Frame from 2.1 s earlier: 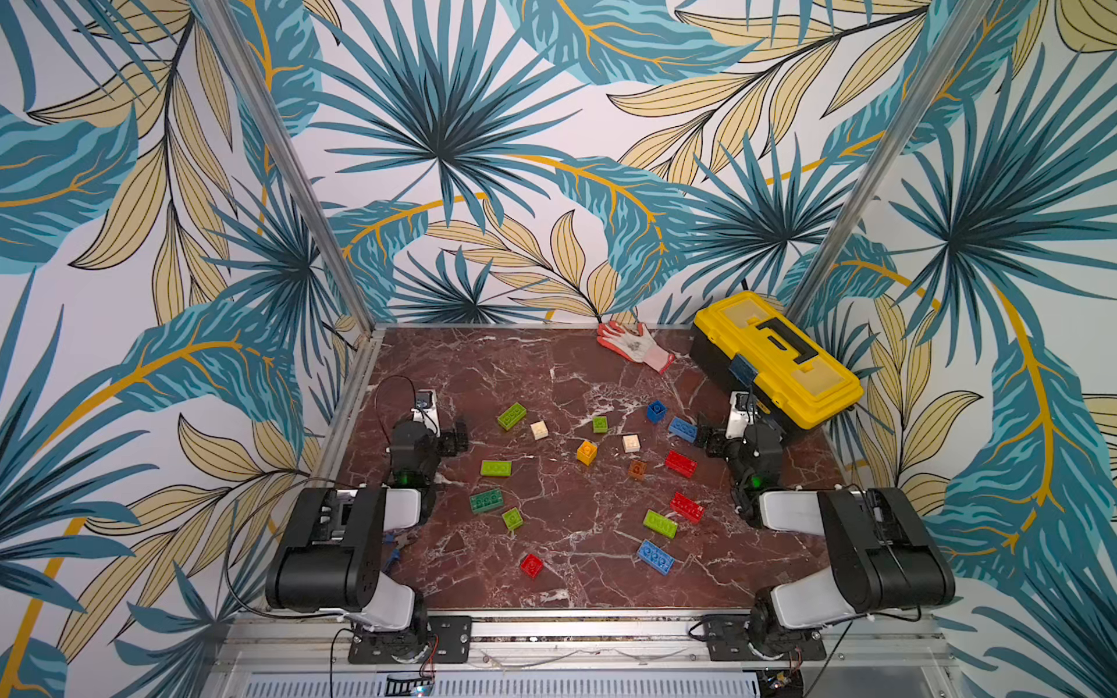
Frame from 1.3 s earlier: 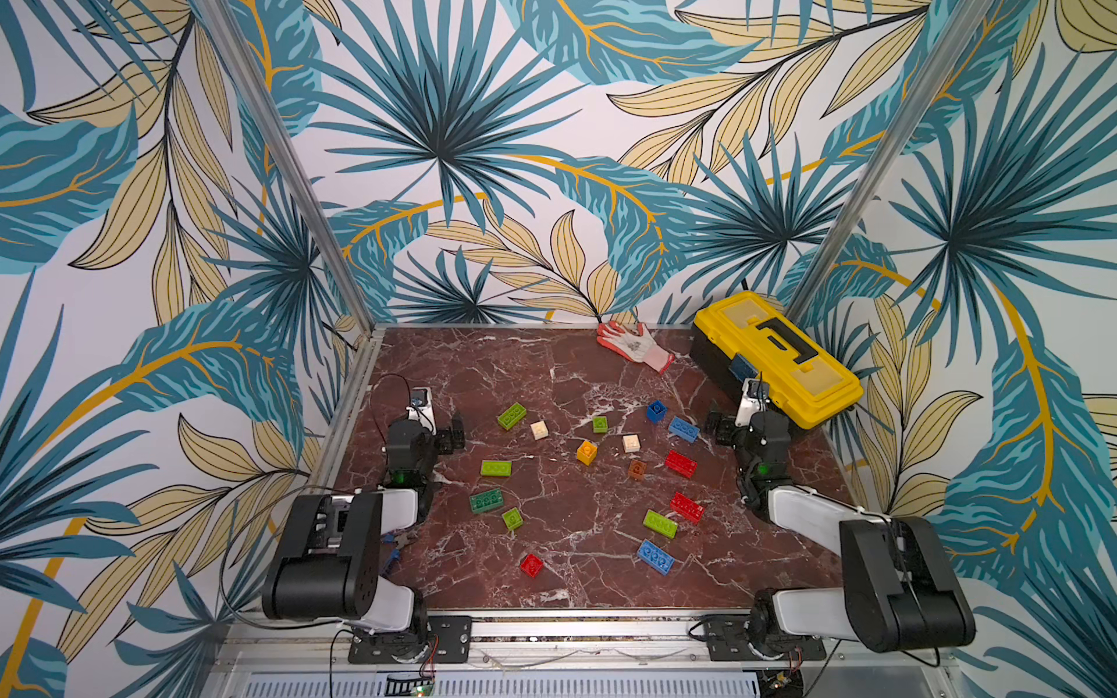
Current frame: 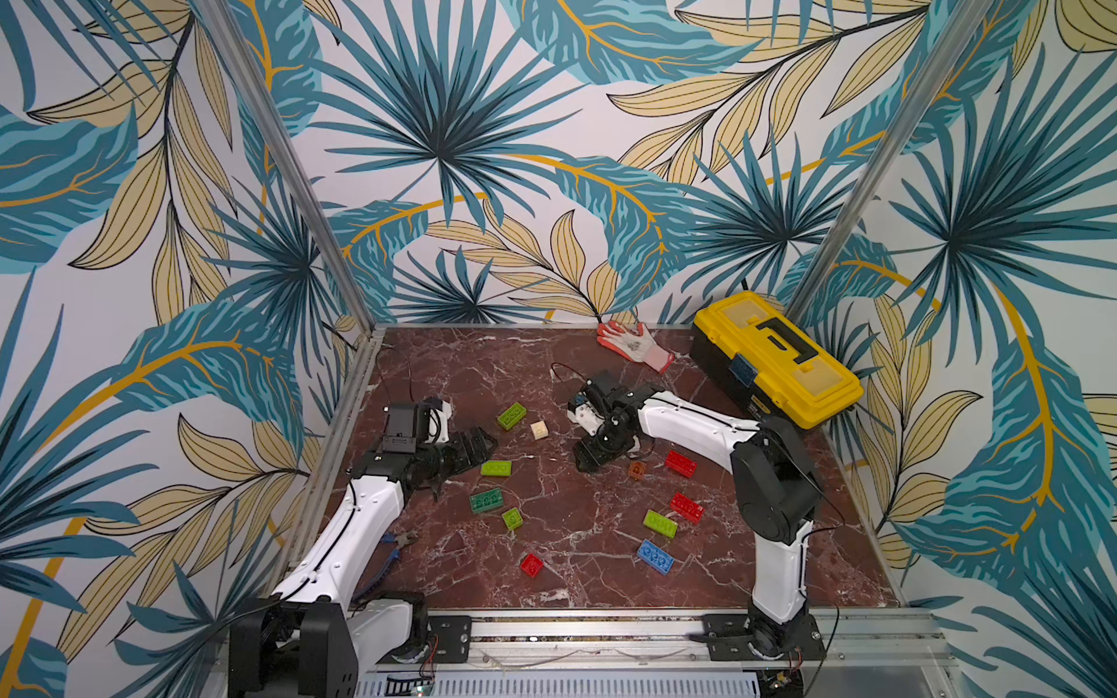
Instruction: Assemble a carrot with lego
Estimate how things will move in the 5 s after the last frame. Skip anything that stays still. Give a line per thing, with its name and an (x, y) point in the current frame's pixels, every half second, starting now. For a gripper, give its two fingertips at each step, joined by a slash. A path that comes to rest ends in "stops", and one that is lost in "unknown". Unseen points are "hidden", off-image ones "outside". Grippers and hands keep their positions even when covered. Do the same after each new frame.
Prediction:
orange-yellow lego brick: hidden (586, 455) (588, 458) (575, 478) hidden hidden (562, 494) stops
robot's left gripper: (462, 462)/(498, 444) (460, 463)/(495, 445) (457, 463)/(492, 444) (449, 463)/(483, 441) (445, 462)/(478, 439) (444, 462)/(477, 439) (465, 462)/(498, 443) (483, 470)/(517, 454) stops
robot's right gripper: (579, 468)/(603, 452) (580, 455)/(598, 441) (581, 454)/(591, 447) (569, 480)/(578, 470) (556, 498)/(563, 487) (552, 502)/(571, 473) (636, 482)/(664, 457) (639, 547)/(668, 531) (646, 565)/(677, 551) (642, 563)/(663, 553) (644, 560)/(657, 553)

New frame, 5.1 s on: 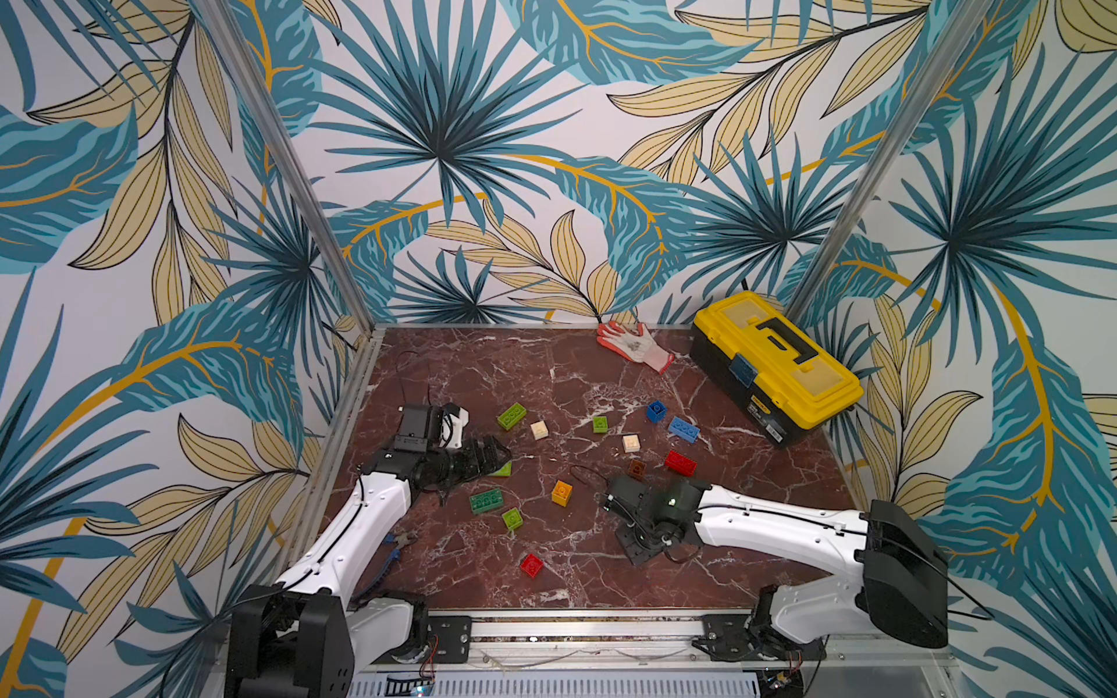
robot's right gripper: (631, 547)/(643, 540) (569, 486)/(578, 476) (562, 495)/(569, 484) (559, 491)/(566, 480) (559, 493)/(565, 482) (559, 494)/(565, 482) (559, 496)/(565, 484) (559, 495)/(565, 484) (561, 495)/(567, 483) (560, 498)/(567, 484) (552, 500)/(575, 464)

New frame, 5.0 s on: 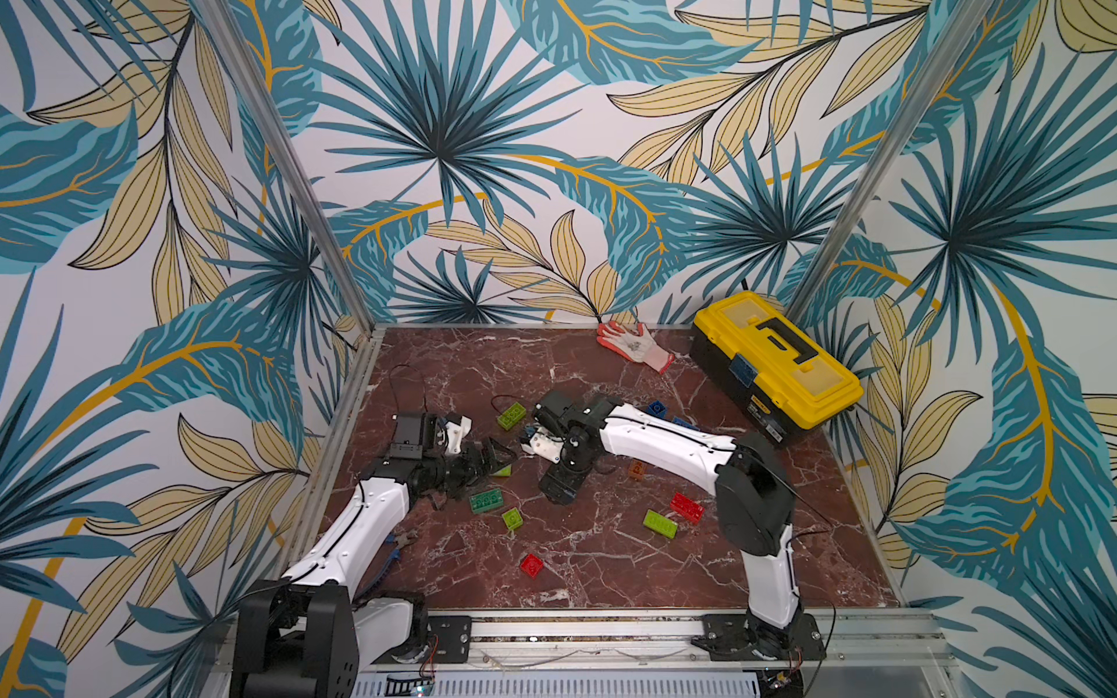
long red lego brick: hidden hidden hidden hidden hidden (616, 430) (596, 449) (576, 468) (564, 480) stops
robot's right gripper: (552, 500)/(575, 464) (651, 457)/(682, 425) (678, 463)/(699, 441) (674, 473)/(691, 456) (676, 468)/(684, 460) (601, 439)/(608, 428) (561, 479)/(568, 467) (559, 487)/(566, 476) stops

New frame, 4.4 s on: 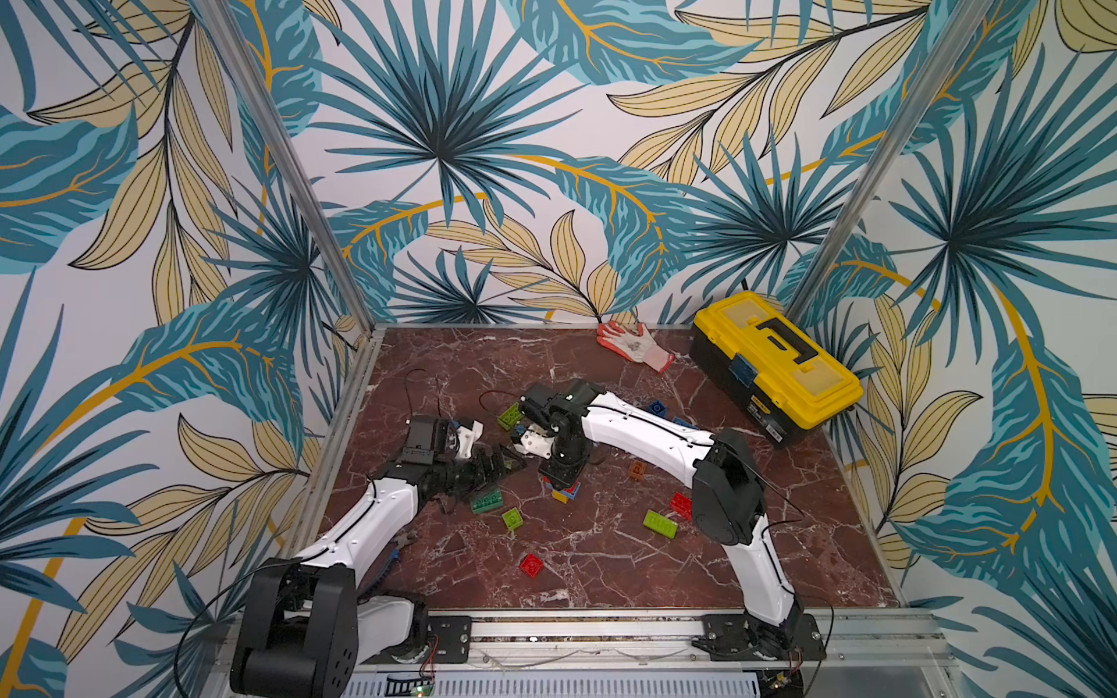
robot's right gripper: (557, 487)/(564, 476) (560, 488)/(566, 477) (561, 489)/(567, 478) (560, 491)/(567, 480) (561, 490)/(567, 478) (564, 486)/(567, 473) (559, 492)/(567, 466) (624, 468)/(650, 428) (678, 503)/(707, 471) (675, 506)/(698, 484) (675, 514)/(693, 497)

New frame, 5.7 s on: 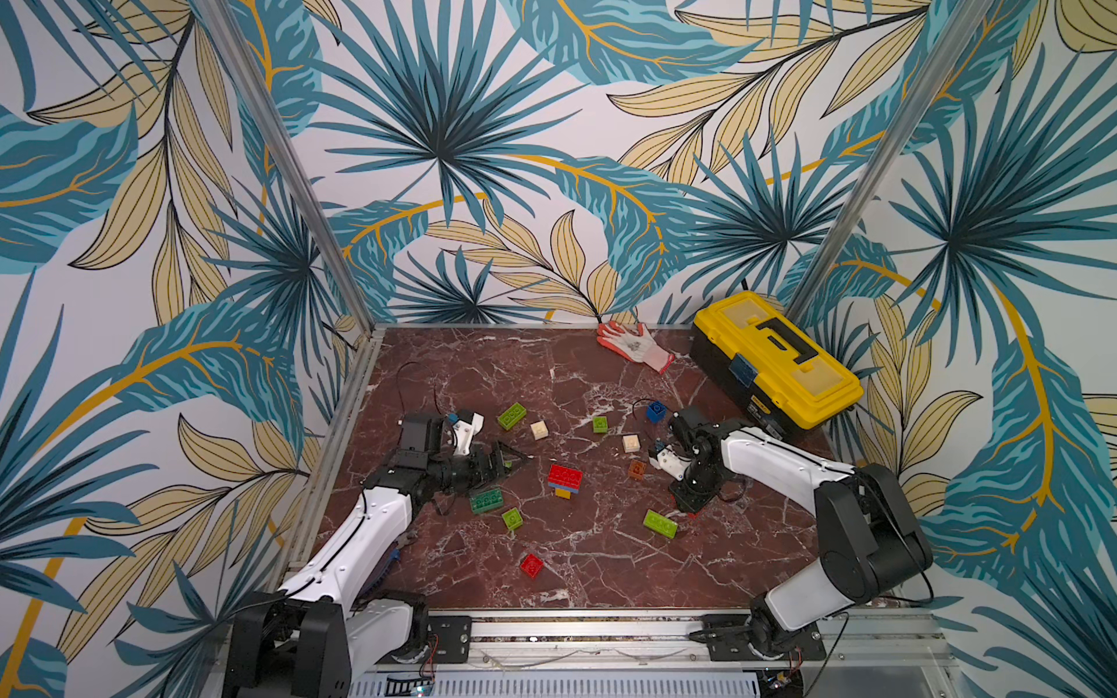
long red lego brick: hidden (606, 440) (572, 463) (565, 468) (564, 468) hidden hidden hidden hidden (558, 464) hidden
robot's right gripper: (681, 509)/(690, 501) (600, 446)/(607, 436) (565, 476)/(570, 464) (566, 480)/(570, 468) (564, 477)/(568, 464) (564, 479)/(567, 467) (563, 481)/(567, 468) (564, 480)/(568, 467) (564, 481)/(568, 469) (559, 475)/(564, 462) (557, 475)/(565, 454)

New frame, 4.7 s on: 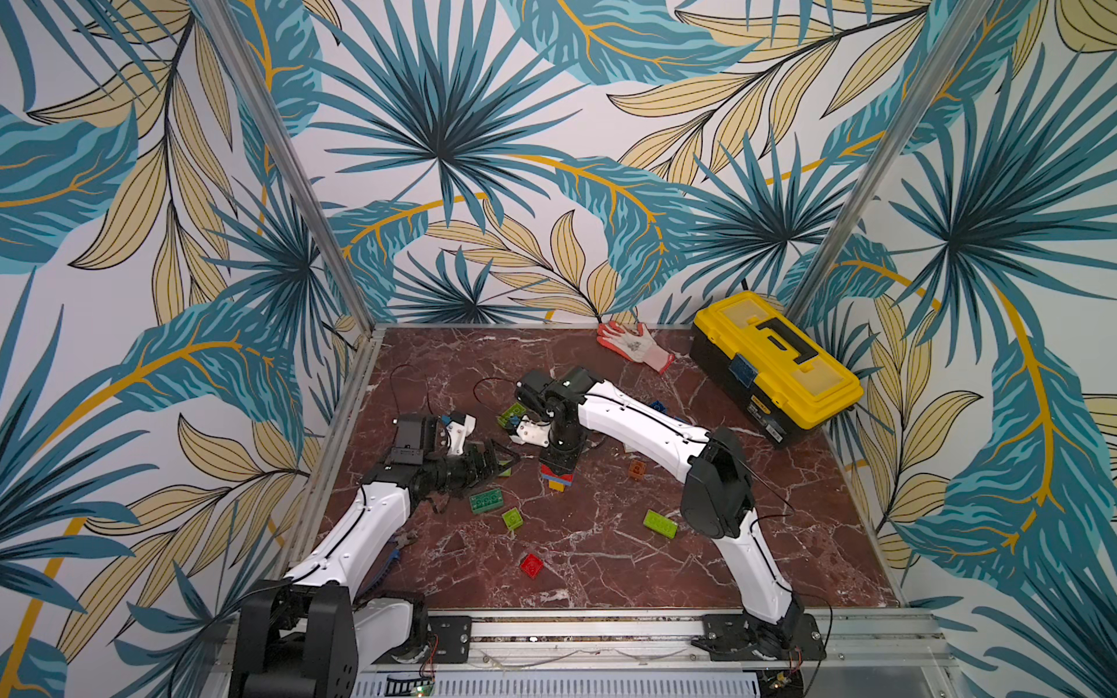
robot's right gripper: (557, 473)/(564, 457) (554, 474)/(564, 448) (593, 420)/(625, 391) (590, 422)/(617, 416) (591, 420)/(612, 417) (594, 427)/(606, 425) (591, 418)/(604, 414) (568, 433)/(579, 423) (558, 459)/(566, 447) (556, 464)/(564, 451) (553, 467)/(559, 454)

